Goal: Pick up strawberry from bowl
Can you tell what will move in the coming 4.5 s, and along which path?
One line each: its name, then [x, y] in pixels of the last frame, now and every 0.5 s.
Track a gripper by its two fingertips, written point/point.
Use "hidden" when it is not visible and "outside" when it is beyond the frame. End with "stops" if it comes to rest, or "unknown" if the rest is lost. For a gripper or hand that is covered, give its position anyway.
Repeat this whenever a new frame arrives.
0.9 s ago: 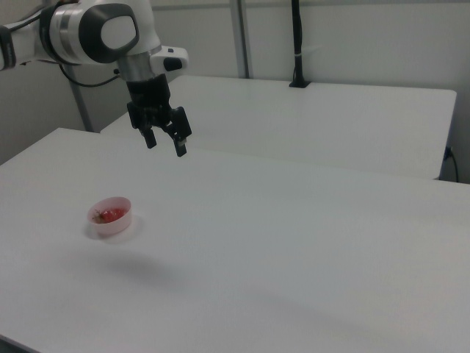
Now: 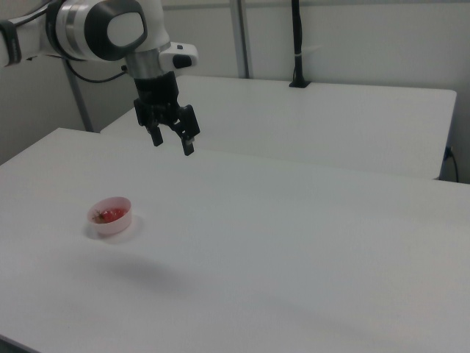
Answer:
red strawberry: [109, 215] [109, 215] [109, 215] [109, 215] [109, 215] [110, 214] [124, 213] [139, 211] [155, 216] [182, 249]
gripper: [189, 153]/[161, 145] [178, 161]/[146, 155] [134, 180]/[103, 177] [128, 206]/[106, 204] [127, 212]/[107, 208] [121, 220]/[104, 217] [119, 220]/[109, 218] [118, 193]/[107, 192] [165, 223]/[152, 222] [190, 256]/[176, 254]

